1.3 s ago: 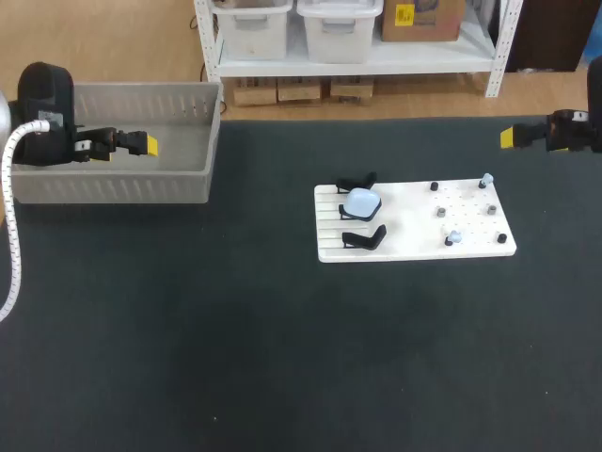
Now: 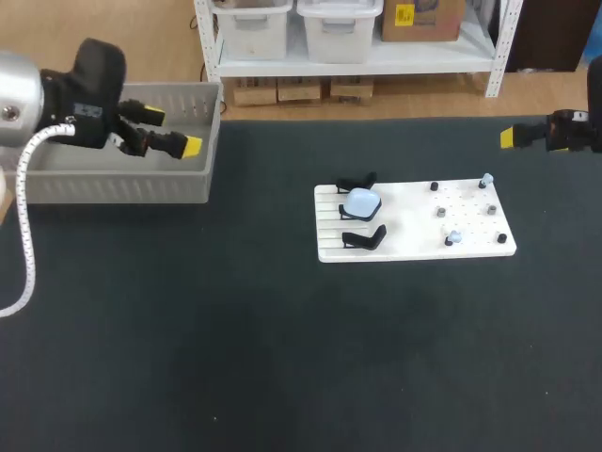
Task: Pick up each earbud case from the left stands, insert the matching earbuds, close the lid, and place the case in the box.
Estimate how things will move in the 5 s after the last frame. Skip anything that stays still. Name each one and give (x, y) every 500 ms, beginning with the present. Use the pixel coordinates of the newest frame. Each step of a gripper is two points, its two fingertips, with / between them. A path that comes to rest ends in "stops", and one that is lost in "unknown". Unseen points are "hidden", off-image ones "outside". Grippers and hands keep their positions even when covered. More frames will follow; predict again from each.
robot's left gripper: (164, 119)/(196, 145) (206, 126)/(217, 163) (210, 123)/(216, 157) (243, 133)/(244, 172) (270, 143)/(267, 181) (273, 143)/(270, 180) (298, 163)/(295, 200) (323, 173)/(320, 209) (337, 187)/(335, 212) (344, 195)/(344, 212) (350, 195)/(350, 211)

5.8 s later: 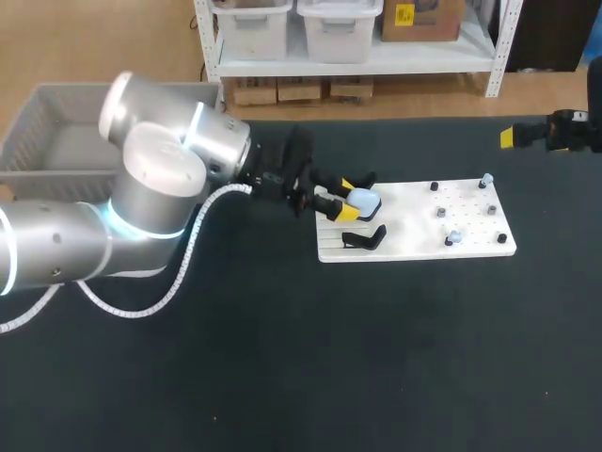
light blue earbud case: (362, 202) (362, 202) (362, 202) (362, 202) (364, 188) (367, 177) stops
robot's left gripper: (357, 197)/(357, 213) (358, 199)/(358, 215) (359, 196)/(359, 213) (360, 200)/(360, 212) (360, 191)/(360, 202) (366, 171)/(365, 183) (372, 173)/(372, 185) stops
robot's right gripper: (504, 142)/(546, 145) (504, 142)/(546, 145) (504, 142)/(546, 145) (504, 142)/(546, 145) (504, 142)/(546, 145) (504, 142)/(546, 145) (504, 142)/(546, 145) (504, 142)/(546, 145) (477, 164)/(519, 158) (434, 189)/(476, 181) (389, 198)/(433, 188)

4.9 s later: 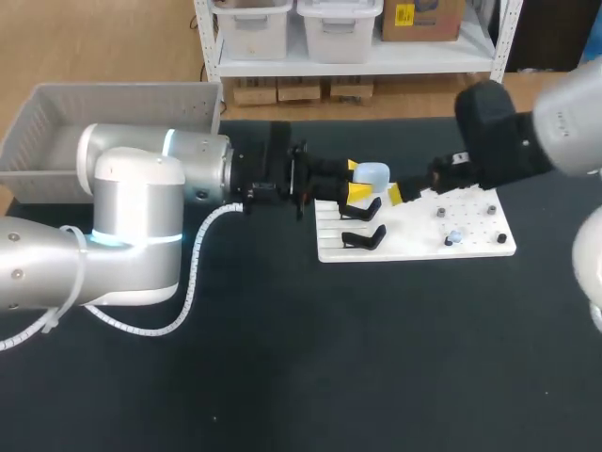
robot's right gripper: (395, 198)/(438, 189) (374, 196)/(417, 187) (368, 193)/(412, 186) (370, 187)/(414, 182) (374, 176)/(419, 172) (407, 152)/(453, 136) (457, 170)/(507, 148) (465, 188)/(515, 164) (467, 187)/(515, 164) (467, 184)/(514, 161) (467, 191)/(510, 163)

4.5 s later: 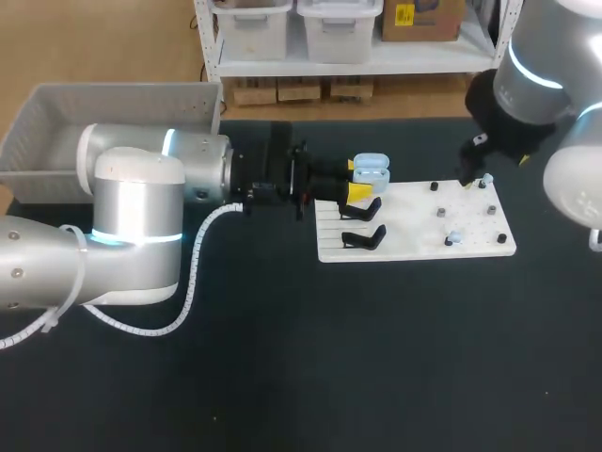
light blue earbud: (486, 180) (486, 180) (486, 180) (486, 180) (486, 180) (486, 180) (488, 178) (490, 173) (492, 166) (477, 152) (463, 137)
robot's right gripper: (467, 184)/(514, 161) (467, 191)/(510, 163) (479, 187)/(500, 173) (480, 187)/(498, 176) (482, 186)/(497, 177) (484, 184)/(494, 178) (485, 184)/(493, 179) (497, 174)/(506, 169) (488, 169)/(499, 166) (491, 168)/(501, 165) (460, 138)/(472, 135)

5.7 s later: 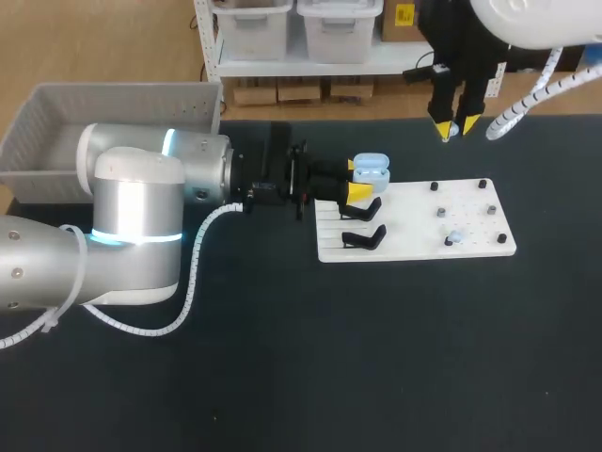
light blue earbud: (451, 132) (432, 133) (412, 148) (401, 151) (393, 154) (387, 160) (381, 166) stops
robot's right gripper: (447, 135)/(459, 133) (426, 133)/(438, 130) (410, 155)/(423, 155) (394, 153)/(407, 153) (386, 152)/(399, 153) (393, 147)/(404, 151) (386, 164)/(397, 169) (376, 165)/(386, 170) stops

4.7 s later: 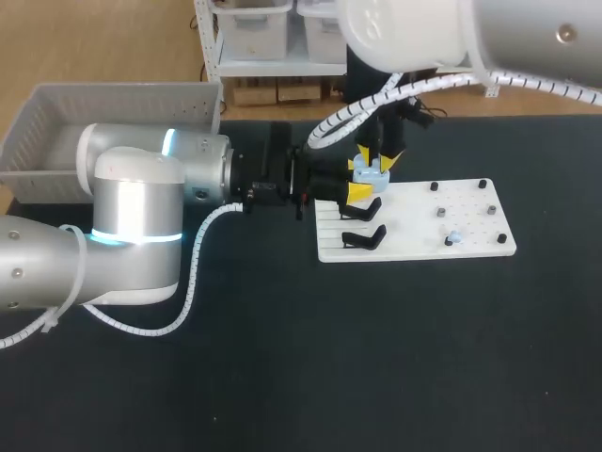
robot's right gripper: (375, 166)/(385, 171) (377, 165)/(387, 169) (378, 167)/(387, 172) (362, 157)/(390, 170) (389, 159)/(420, 166) (440, 184)/(486, 192) (449, 214)/(490, 221) (446, 232)/(476, 238) (448, 232)/(474, 240) (446, 234)/(469, 242) (447, 238)/(467, 244)

